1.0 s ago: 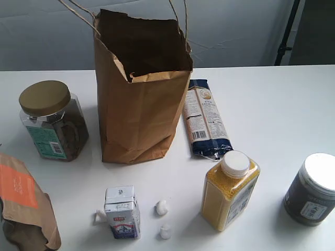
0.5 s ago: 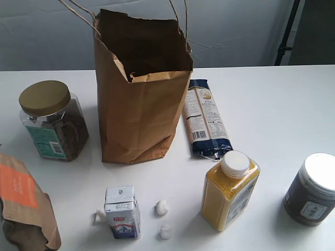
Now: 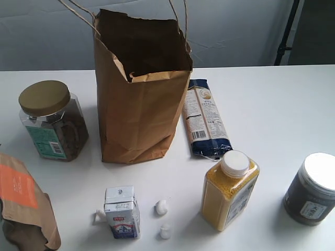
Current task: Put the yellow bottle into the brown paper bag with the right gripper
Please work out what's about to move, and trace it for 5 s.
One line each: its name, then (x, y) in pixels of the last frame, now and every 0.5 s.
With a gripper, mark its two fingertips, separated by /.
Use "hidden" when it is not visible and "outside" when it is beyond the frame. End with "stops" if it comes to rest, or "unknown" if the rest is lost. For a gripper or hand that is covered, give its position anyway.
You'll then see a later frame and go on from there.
yellow bottle with white cap: (230, 191) (230, 191) (230, 191) (231, 190) (231, 189) (232, 187) (229, 168) (227, 83) (152, 3) hidden (142, 100)
robot's right gripper: outside (236, 146)/(236, 146) (250, 185)/(250, 185) (252, 200)/(231, 139) (241, 196)/(220, 143) (235, 205)/(226, 173) (224, 176)/(245, 144) (206, 75)/(239, 46) outside (124, 33)/(151, 9) outside

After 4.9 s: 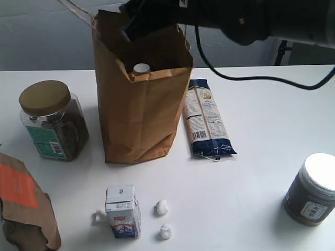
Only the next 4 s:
robot's right gripper: (123, 7)/outside outside (326, 57)/(326, 57) outside outside outside stops

